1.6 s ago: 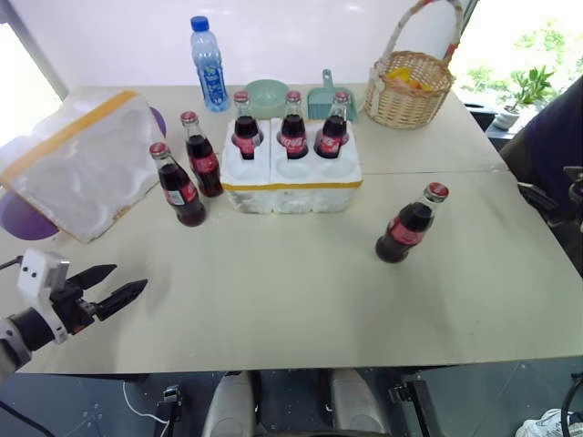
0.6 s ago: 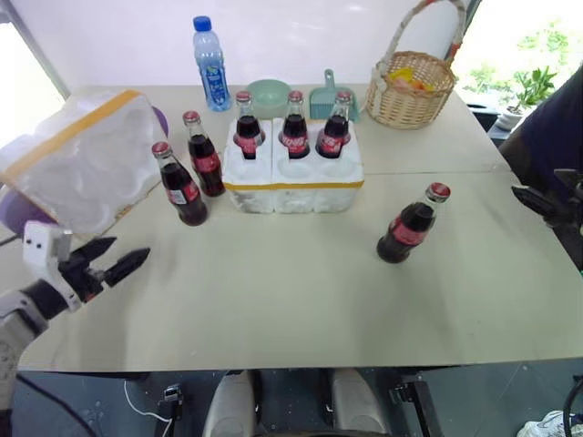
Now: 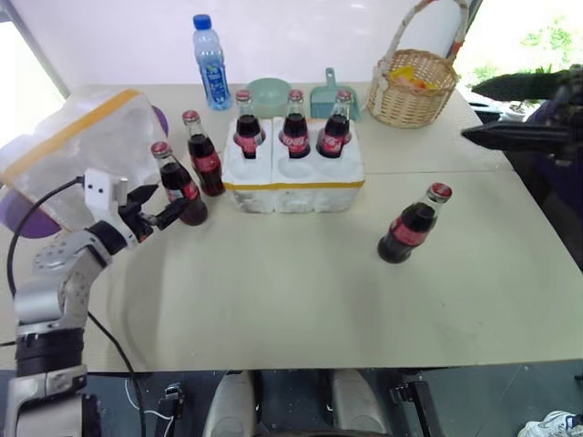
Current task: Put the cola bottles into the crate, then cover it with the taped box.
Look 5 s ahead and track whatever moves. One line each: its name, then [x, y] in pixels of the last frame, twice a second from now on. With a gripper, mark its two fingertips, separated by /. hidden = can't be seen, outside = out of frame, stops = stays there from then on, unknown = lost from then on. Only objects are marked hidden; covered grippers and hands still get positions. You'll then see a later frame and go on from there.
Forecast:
glass cola bottle: [180, 187] [183, 193] [197, 189] [257, 140] [296, 119] [297, 144] [298, 154] stops
left gripper: [159, 185]/[190, 199] [172, 188]/[202, 202] [195, 182]/[223, 196] [256, 137]/[284, 150] [297, 118]/[324, 130] [300, 138]/[324, 149] [259, 132]/[290, 149] [193, 133]/[227, 148] [185, 152]/[217, 165] [197, 157]/[225, 164] [196, 155]/[220, 165]
right gripper: [471, 88]/[460, 133] [445, 100]/[438, 147] [425, 111]/[419, 158] [426, 117]/[413, 162] [429, 118]/[410, 160] [431, 119]/[409, 157] [431, 118]/[408, 155] [424, 117]/[403, 154] [422, 115]/[400, 152] [414, 121]/[395, 163] [404, 138]/[395, 185]

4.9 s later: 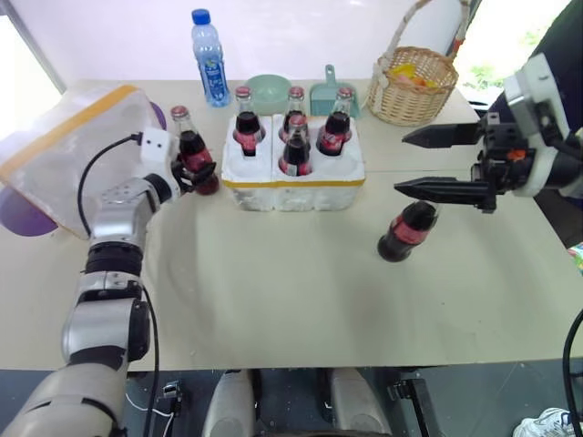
glass cola bottle: [196, 154] [216, 153] [237, 152] [257, 151] [251, 153] stops
glass cola bottle: [410, 227] [410, 227] [410, 227] [410, 227] [410, 227] [410, 227] [410, 226] [410, 225] [414, 163] [364, 120] [352, 137]
left gripper: [192, 156]/[216, 165] [212, 150]/[237, 163] [232, 145]/[259, 162] [243, 132]/[271, 153] [230, 114]/[246, 151] [286, 191]/[292, 233] [292, 190]/[298, 232] [294, 188]/[302, 229] [291, 184]/[301, 225] [269, 167]/[283, 206] [239, 160]/[257, 198]
right gripper: [402, 139]/[394, 187] [411, 135]/[399, 179] [419, 130]/[405, 172] [474, 98]/[450, 136] outside [458, 240]/[426, 263] [430, 221]/[401, 242] [411, 216]/[384, 231] [410, 164]/[383, 176] [363, 123]/[338, 136] [376, 139]/[353, 157]

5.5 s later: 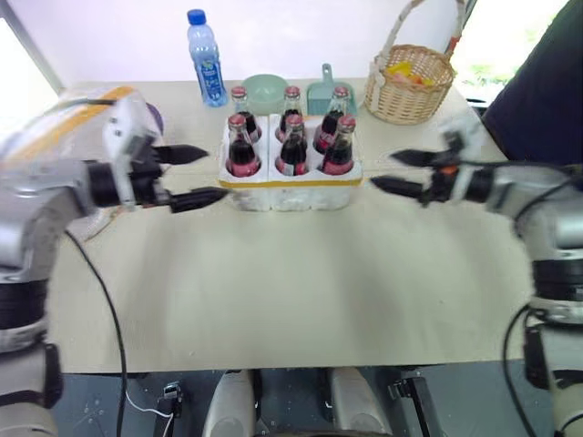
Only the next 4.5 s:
white foam box with yellow tape: [82, 164] [82, 164] [82, 164] [101, 131] [132, 77] [164, 23] [254, 57] [295, 97] [292, 113] [296, 123]
left gripper: [210, 153]/[230, 191] outside [0, 213]/[21, 239] [32, 170]/[56, 194] [84, 107]/[100, 126] [137, 44]/[144, 58] [184, 60]/[188, 74] [211, 81]/[214, 93] [207, 105]/[210, 115] [184, 108]/[188, 141]
right gripper: [390, 156]/[369, 179] [413, 109]/[406, 147] [421, 92]/[414, 137] [427, 102]/[416, 147] [438, 118]/[422, 158] [449, 133]/[428, 168] [451, 137]/[427, 170] [455, 143]/[430, 173] [457, 142]/[431, 172] [450, 152]/[426, 182]

